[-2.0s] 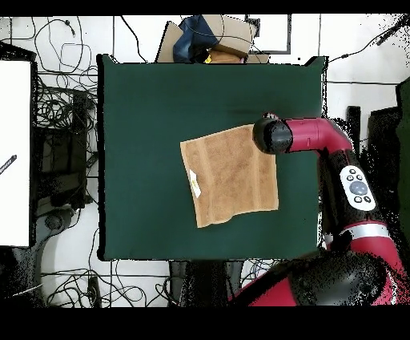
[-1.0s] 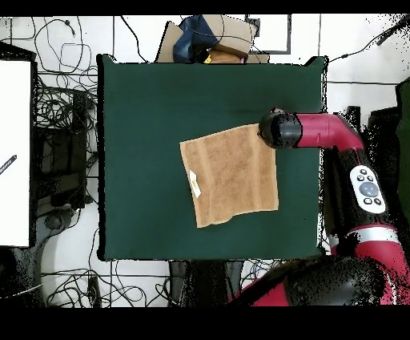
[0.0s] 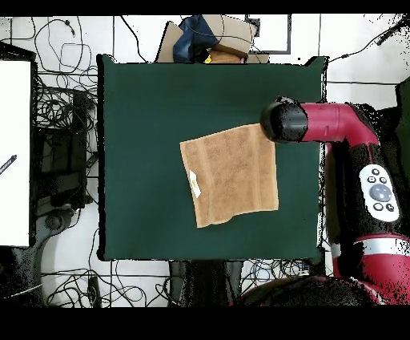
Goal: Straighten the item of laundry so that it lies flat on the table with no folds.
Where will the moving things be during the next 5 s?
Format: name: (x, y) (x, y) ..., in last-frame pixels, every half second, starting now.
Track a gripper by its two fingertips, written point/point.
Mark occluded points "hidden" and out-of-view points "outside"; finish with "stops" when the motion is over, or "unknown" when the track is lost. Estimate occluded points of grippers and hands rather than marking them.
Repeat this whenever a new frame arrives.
gripper: (278, 113)/(278, 113) (262, 119)/(262, 119) (255, 130)/(255, 130) (247, 144)/(247, 144) (234, 148)/(234, 148) (226, 147)/(226, 147) (218, 150)/(218, 150) (206, 152)/(206, 152) (204, 154)/(204, 154) (204, 159)/(204, 159) (202, 160)/(202, 160)

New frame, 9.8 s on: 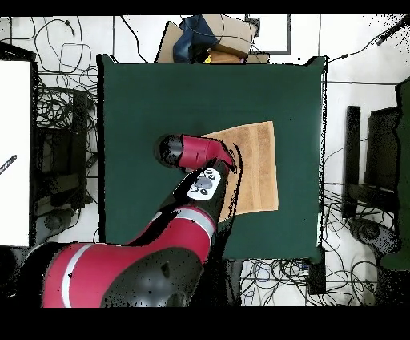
tan towel: (232, 174) (232, 174) (232, 174) (232, 174) (231, 173) (229, 170) (222, 160) (217, 153) (216, 151) stops
gripper: (202, 158)/(202, 158) (202, 157)/(202, 157) (202, 157)/(202, 157) (202, 157)/(202, 157) (202, 157)/(202, 157) (199, 150)/(199, 150) (193, 135)/(193, 135) (189, 128)/(189, 128) (187, 125)/(187, 125) (186, 126)/(186, 126) (182, 128)/(182, 128)

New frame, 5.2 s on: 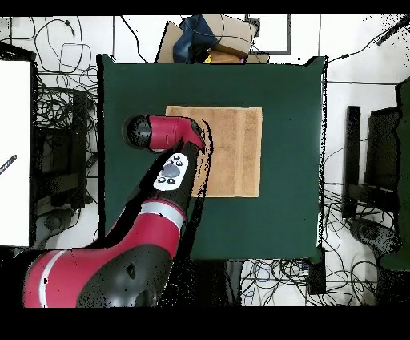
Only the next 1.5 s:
gripper: (179, 129)/(179, 129) (174, 134)/(174, 134) (177, 135)/(177, 135) (188, 143)/(188, 143)

